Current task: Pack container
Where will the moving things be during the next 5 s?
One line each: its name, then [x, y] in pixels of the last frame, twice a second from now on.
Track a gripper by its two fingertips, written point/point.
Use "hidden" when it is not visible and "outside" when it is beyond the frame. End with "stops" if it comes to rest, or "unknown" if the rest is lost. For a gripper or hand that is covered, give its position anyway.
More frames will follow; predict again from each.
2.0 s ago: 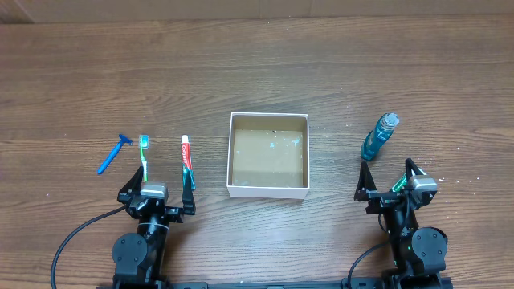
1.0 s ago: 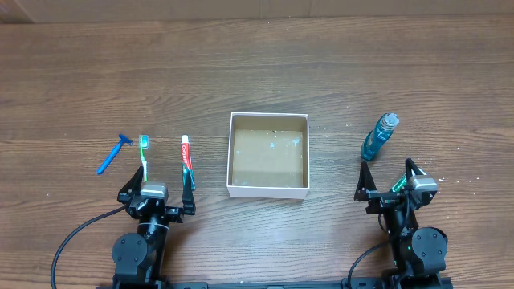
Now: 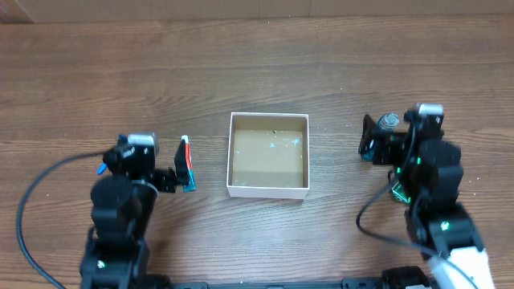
blue mouthwash bottle: [379, 136] [379, 136] [379, 136] [379, 136] [379, 136] [370, 130] [323, 126] [265, 136] [259, 137] stops
robot's left gripper: [135, 138]/[183, 143] [137, 128]/[185, 132] [142, 128]/[189, 134] [145, 130]/[191, 135] stops
robot's right gripper: [367, 118]/[411, 120] [390, 103]/[430, 119] [380, 110]/[419, 127] [369, 123]/[399, 135] [374, 127]/[394, 135] [377, 128]/[391, 134] [305, 128]/[321, 126] [254, 136]/[267, 133] [244, 138]/[270, 133] [251, 99]/[297, 94] [428, 117]/[468, 151]

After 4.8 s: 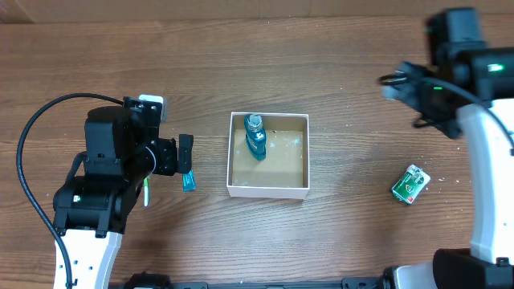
green soap packet: [410, 184] [410, 184] [410, 184] [410, 185] [412, 166] [355, 149] [293, 146] [282, 146] stops
robot's left gripper: [146, 133]/[191, 139] [145, 133]/[191, 139] [145, 133]/[191, 139] [145, 134]/[191, 138] [145, 134]/[191, 138] [145, 134]/[191, 138] [146, 134]/[191, 138] [146, 136]/[191, 140] [146, 136]/[191, 140] [150, 139]/[193, 138] [171, 165]/[205, 158]
robot's right gripper: [385, 88]/[429, 113] [425, 149]/[454, 182] [407, 165]/[433, 193] [407, 174]/[423, 192] [407, 175]/[421, 191] [331, 117]/[355, 122] [276, 136]/[298, 135] [269, 129]/[297, 128] [280, 106]/[323, 107] [395, 126]/[433, 150] [386, 143]/[423, 166]

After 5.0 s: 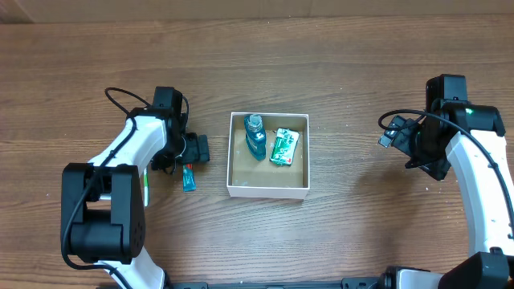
toothpaste tube: [187, 163] [186, 169] [253, 137] [261, 153] [269, 168] stops
robot's left gripper: [171, 165]/[205, 158] [186, 167]/[188, 167] [259, 127]/[260, 128] [273, 165]/[274, 166] [263, 167]/[271, 186] [174, 120]/[220, 133] [132, 167]/[168, 153] [147, 172]/[155, 169] [170, 134]/[171, 134] [281, 165]/[281, 166] [263, 149]/[272, 185]
robot's right gripper: [386, 143]/[423, 166] [387, 143]/[423, 166] [387, 142]/[423, 165] [387, 142]/[423, 165] [387, 142]/[423, 165] [406, 143]/[439, 171] [419, 144]/[447, 177] stops

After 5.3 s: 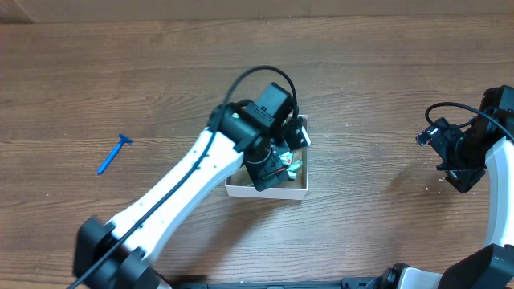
blue razor: [114, 154] [114, 154] [115, 154] [123, 148] [138, 138] [222, 141] hidden [267, 172] stops
robot's left gripper: [258, 143]/[275, 181] [108, 118]/[156, 114] [100, 155]/[137, 148] [123, 159]/[134, 157] [134, 157]/[136, 157] [258, 141]/[258, 142] [262, 168]/[264, 173] [254, 134]/[274, 172] [139, 88]/[188, 87] [116, 102]/[162, 93] [125, 192]/[172, 188]
robot's right gripper: [419, 144]/[447, 176] [419, 143]/[447, 176] [419, 143]/[447, 176] [419, 143]/[447, 176] [419, 144]/[447, 176] [419, 143]/[447, 175] [419, 143]/[447, 175] [418, 143]/[447, 176] [335, 103]/[377, 106] [345, 102]/[373, 106] [384, 144]/[400, 148]

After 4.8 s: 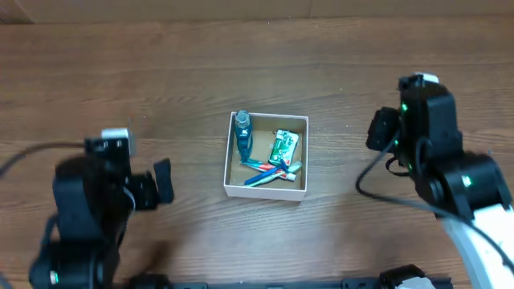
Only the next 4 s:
robot's left gripper: [117, 159]/[167, 155] [132, 199]/[176, 191] [132, 199]/[176, 191] [134, 199]/[177, 192] [134, 199]/[177, 192] [134, 199]/[177, 192] [134, 202]/[177, 195] [136, 169]/[180, 171] [136, 169]/[180, 171]
robot's right gripper: [377, 114]/[388, 117] [376, 169]/[421, 178] [378, 172]/[423, 181] [375, 168]/[416, 168] [359, 166]/[403, 160] stops

